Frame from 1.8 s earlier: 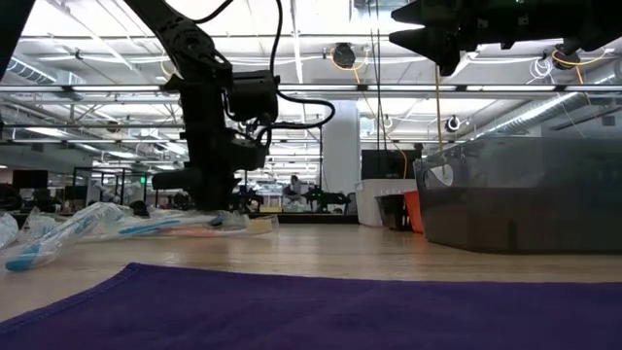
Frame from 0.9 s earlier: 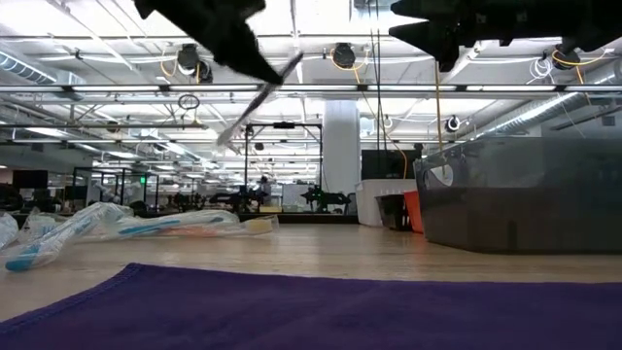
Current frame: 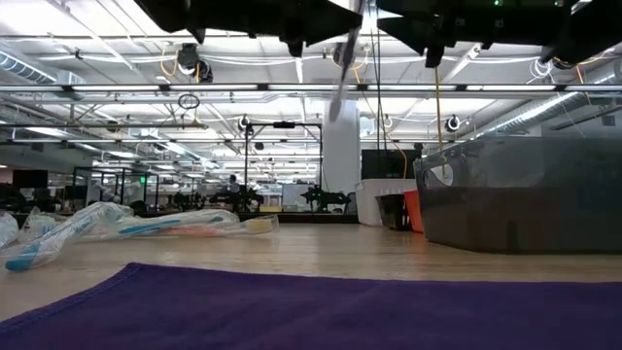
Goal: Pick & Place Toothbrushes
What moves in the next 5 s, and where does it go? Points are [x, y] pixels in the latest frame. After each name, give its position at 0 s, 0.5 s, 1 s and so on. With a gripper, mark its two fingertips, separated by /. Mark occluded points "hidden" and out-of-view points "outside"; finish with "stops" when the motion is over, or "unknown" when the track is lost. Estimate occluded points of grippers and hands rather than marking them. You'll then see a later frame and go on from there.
wrapped purple toothbrush: [347, 56] [360, 74] [358, 74] [395, 90] [431, 105] hidden hidden hidden hidden hidden hidden
robot's left gripper: [361, 22]/[361, 21] [372, 39]/[372, 39] [369, 47]/[370, 44] [345, 58]/[348, 52] [337, 71]/[340, 64] [338, 70]/[340, 62] [338, 69]/[340, 62] [337, 71]/[340, 64] [309, 109]/[311, 103] [217, 166]/[221, 167] [164, 203]/[166, 207]
robot's right gripper: [380, 7]/[380, 25] [362, 26]/[364, 37] [363, 34]/[363, 35] [392, 28]/[392, 29] [437, 59]/[438, 60] [446, 85]/[447, 86] [451, 98]/[451, 100] [451, 83]/[455, 92] [457, 55]/[459, 68] [440, 9]/[435, 29] outside/[398, 11]

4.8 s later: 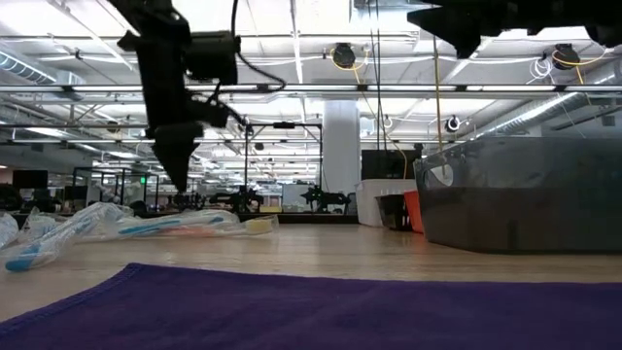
wrapped green toothbrush: [163, 220] [163, 220] [179, 211] [217, 189] [270, 135] [333, 50] [343, 29] [352, 32] [360, 34] [400, 22] [464, 18]
robot's left gripper: [180, 188]/[183, 192] [152, 215]/[155, 219] [148, 230]/[150, 233] [178, 214]/[179, 215] [274, 145]/[274, 145] [331, 53]/[331, 52] [344, 41]/[345, 41] [353, 57]/[354, 57] [351, 61]/[355, 56] [341, 53]/[348, 40] [341, 50]/[348, 35]
robot's right gripper: outside/[409, 17] outside/[390, 14] outside/[390, 13] [395, 2]/[391, 23] [396, 7]/[392, 28] [389, 15]/[388, 36] [372, 8]/[373, 29] [367, 20]/[368, 28] [369, 22]/[369, 23] outside outside

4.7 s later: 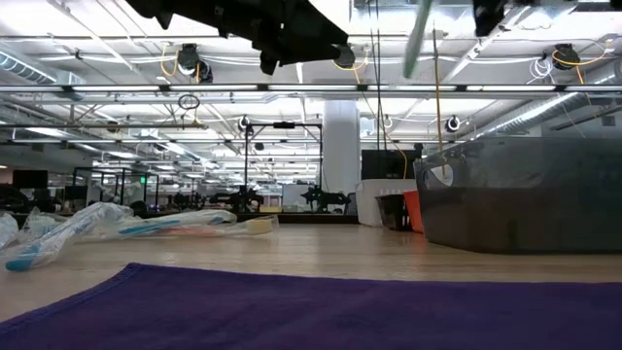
wrapped green toothbrush: [425, 14] [491, 21] [489, 72] [491, 95] [490, 127] [485, 162] stops
robot's left gripper: [341, 52]/[347, 38] [341, 50]/[348, 36] [341, 50]/[347, 36] [341, 50]/[347, 36] [341, 50]/[347, 36] [325, 78]/[331, 68] [228, 146]/[238, 147] [192, 185]/[203, 186] [183, 204]/[193, 207] [175, 225]/[184, 230] [181, 221]/[181, 222]
robot's right gripper: outside outside [483, 32]/[483, 33] [486, 52]/[484, 59] [493, 40]/[485, 58] [500, 5]/[490, 26] outside/[435, 12] outside/[414, 17] stops

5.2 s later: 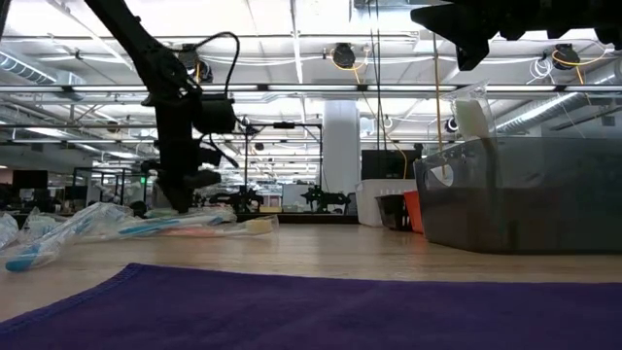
wrapped green toothbrush: [190, 211] [236, 146] [276, 82] [302, 32] [339, 24] [352, 22] [353, 21] [374, 23] [395, 26] [403, 28] [417, 31]
robot's left gripper: [184, 214]/[184, 214] [226, 156]/[227, 156] [279, 79]/[279, 78] [309, 20]/[309, 19] [347, 25]/[347, 23] [359, 22]/[360, 21] [359, 21]/[360, 19] [373, 28]/[374, 28] [399, 30]/[400, 28] [398, 33]/[400, 26] [374, 33]/[376, 26]
robot's right gripper: outside/[414, 16] outside/[414, 16] outside/[413, 16] outside/[401, 14] outside/[396, 6] outside/[392, 13] outside/[391, 13] outside/[391, 12] [394, 3]/[391, 19] [393, 10]/[392, 12] [402, 23]/[402, 24]

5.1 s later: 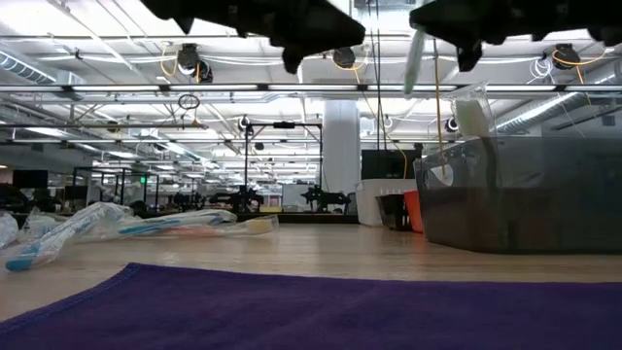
wrapped green toothbrush: [420, 31] [473, 78] [491, 107] [493, 123] [489, 151] [481, 185] stops
robot's left gripper: [363, 40]/[365, 34] [339, 83]/[340, 78] [339, 82]/[340, 77] [333, 93]/[333, 88] [332, 93]/[333, 88] [331, 95]/[332, 90] [307, 118]/[308, 114] [215, 151]/[218, 152] [169, 180]/[172, 182] [118, 202]/[123, 204] [93, 211]/[104, 217]
robot's right gripper: [412, 19]/[412, 20] [463, 61]/[462, 62] [479, 98]/[478, 99] [484, 123]/[484, 123] [495, 133]/[490, 135] [498, 132]/[488, 137] [481, 105]/[472, 114] [465, 72]/[452, 85] [456, 76]/[444, 88] stops

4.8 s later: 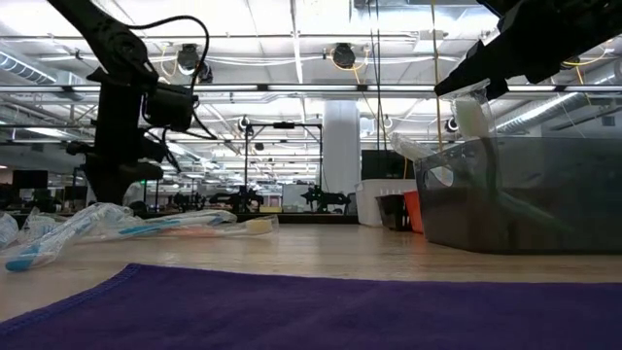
wrapped green and white toothbrush: [95, 223] [95, 223] [95, 223] [95, 223] [100, 215] [214, 130] [291, 55] [342, 51] [363, 47] [381, 48] [400, 49]
robot's left gripper: [102, 207]/[108, 211] [92, 211]/[106, 218] [93, 219]/[105, 224] [90, 227]/[100, 232] [117, 219]/[117, 219] [226, 128]/[226, 128] [298, 51]/[298, 51] [348, 44]/[348, 44] [371, 41]/[371, 41] [370, 45]/[371, 44] [364, 56]/[368, 45]
robot's right gripper: [453, 73]/[441, 85] [453, 73]/[442, 85] [453, 73]/[442, 85] [449, 65]/[438, 78] [448, 63]/[437, 76] [416, 66]/[412, 78] [382, 43]/[383, 56] [373, 20]/[374, 35] [373, 22]/[374, 36] [373, 24]/[373, 25] [378, 20]/[378, 22]

